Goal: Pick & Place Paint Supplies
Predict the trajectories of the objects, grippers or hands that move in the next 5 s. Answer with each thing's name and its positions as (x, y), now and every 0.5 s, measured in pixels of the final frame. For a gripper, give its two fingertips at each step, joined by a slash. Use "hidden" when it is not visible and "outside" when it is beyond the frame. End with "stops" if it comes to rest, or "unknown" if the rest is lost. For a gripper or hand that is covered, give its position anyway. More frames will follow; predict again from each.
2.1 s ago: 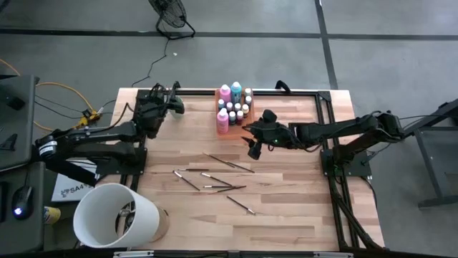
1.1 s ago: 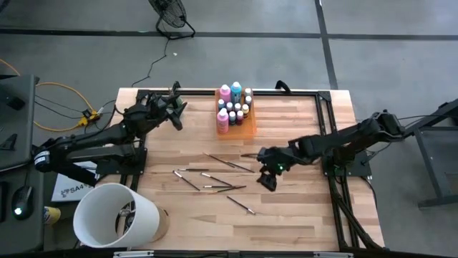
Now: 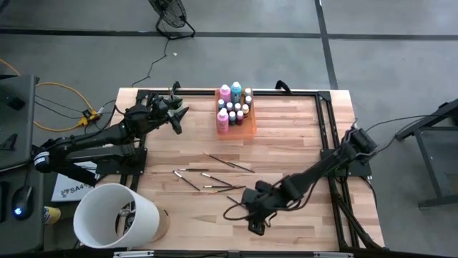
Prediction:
robot's right gripper: (246, 219)/(248, 207) (246, 219)/(249, 207) (245, 213)/(249, 202) (250, 219)/(255, 208) (251, 217)/(255, 206) (256, 215)/(260, 205) (256, 216)/(259, 209) (257, 219)/(258, 214) (253, 219)/(255, 213) (254, 217)/(255, 213) (255, 215)/(256, 215)

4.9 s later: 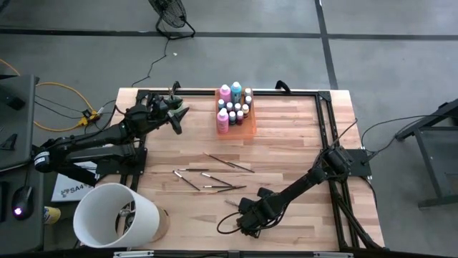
paintbrush with dark handle and silver ferrule: (240, 208) (240, 209) (245, 202) (238, 173) (227, 137) (209, 131) (200, 134) (193, 138) (192, 137) (192, 136) (192, 125)
robot's left gripper: (183, 100)/(189, 107) (183, 100)/(189, 107) (183, 100)/(189, 108) (190, 107)/(193, 116) (195, 117)/(196, 125) (203, 123)/(203, 131) (199, 128)/(199, 136) (198, 133)/(197, 140) (199, 134)/(199, 136) stops
robot's right gripper: (255, 215)/(256, 214) (254, 214)/(254, 214) (259, 206)/(259, 206) (258, 174)/(258, 173) (241, 133)/(241, 132) (223, 123)/(223, 123) (211, 125)/(211, 125) (203, 127)/(203, 127) (203, 127)/(203, 127) (203, 128)/(203, 128) (211, 126)/(209, 121)

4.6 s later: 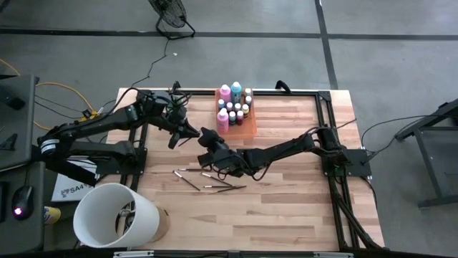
paintbrush with dark handle and silver ferrule: (192, 136) (192, 123) (188, 108) (183, 102) (180, 93) (178, 94) (176, 94) (175, 96) (175, 97) hidden hidden
robot's left gripper: (199, 134)/(199, 135) (200, 131)/(200, 132) (193, 104)/(193, 104) (188, 100)/(189, 100) (187, 91)/(188, 91) (177, 86)/(177, 86) (175, 91)/(175, 91) (174, 86)/(175, 86) (170, 86)/(174, 86) (169, 85)/(175, 86) (176, 85)/(183, 87)
robot's right gripper: (204, 128)/(203, 127) (213, 126)/(212, 120) (241, 128)/(246, 119) (255, 146)/(263, 136) (260, 149)/(262, 139) (261, 148)/(262, 138) (262, 139)/(265, 128) (262, 134)/(266, 123) (262, 130)/(266, 120) (262, 130)/(266, 120) (259, 138)/(262, 128)

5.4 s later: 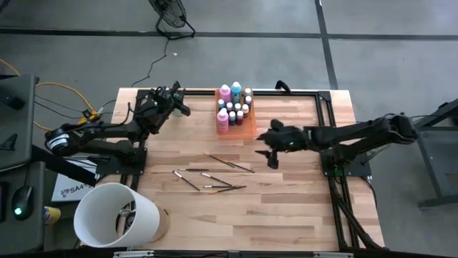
thin dark paintbrush: (240, 167) (240, 167) (240, 167) (241, 167) (242, 169) (243, 171) (244, 172) (250, 168) (256, 164) (259, 159) (261, 153)
long brown paintbrush: (220, 161) (220, 161) (220, 161) (220, 161) (219, 162) (218, 164) (216, 165) (214, 168) (212, 171) stops
robot's right gripper: (255, 150)/(256, 139) (239, 162)/(240, 154) (230, 161)/(230, 161) (228, 161)/(228, 161) (229, 162)/(229, 162) (231, 164)/(231, 164) (236, 168)/(236, 168) (243, 163)/(243, 163) (239, 162)/(240, 158) (239, 156)/(241, 151) (242, 147)/(244, 143)

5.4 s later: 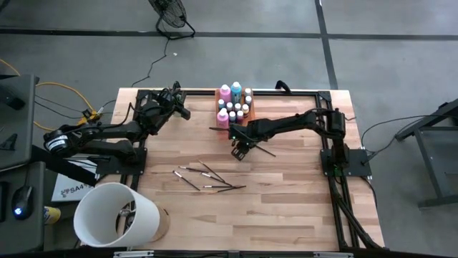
thin dark paintbrush: (263, 149) (264, 148) (264, 148) (264, 148) hidden hidden hidden (267, 168) hidden hidden hidden
robot's right gripper: (243, 145)/(246, 142) (252, 145)/(256, 141) (256, 145)/(259, 141) (256, 153)/(259, 149) (256, 167)/(258, 162) (256, 167)/(256, 161) (246, 169)/(246, 164) (253, 173)/(252, 168) (259, 187)/(255, 179) (252, 185)/(248, 178) (254, 185)/(250, 178)

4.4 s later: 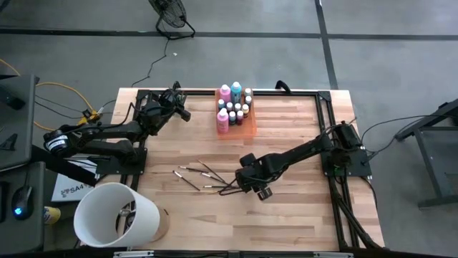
robot's left gripper: (181, 91)/(187, 95) (181, 91)/(187, 95) (181, 92)/(187, 95) (181, 92)/(187, 96) (181, 92)/(187, 96) (181, 92)/(187, 96) (181, 92)/(187, 96) (181, 92)/(187, 96) (184, 95)/(189, 99) (183, 98)/(188, 103) (194, 109)/(196, 116)
robot's right gripper: (252, 185)/(248, 177) (253, 186)/(249, 179) (256, 185)/(252, 178) (254, 184)/(252, 180) (252, 183)/(251, 181) (251, 182)/(251, 182) (244, 175)/(244, 175) (236, 170)/(236, 170) (224, 159)/(224, 159) (222, 147)/(222, 147) (214, 123)/(214, 123)

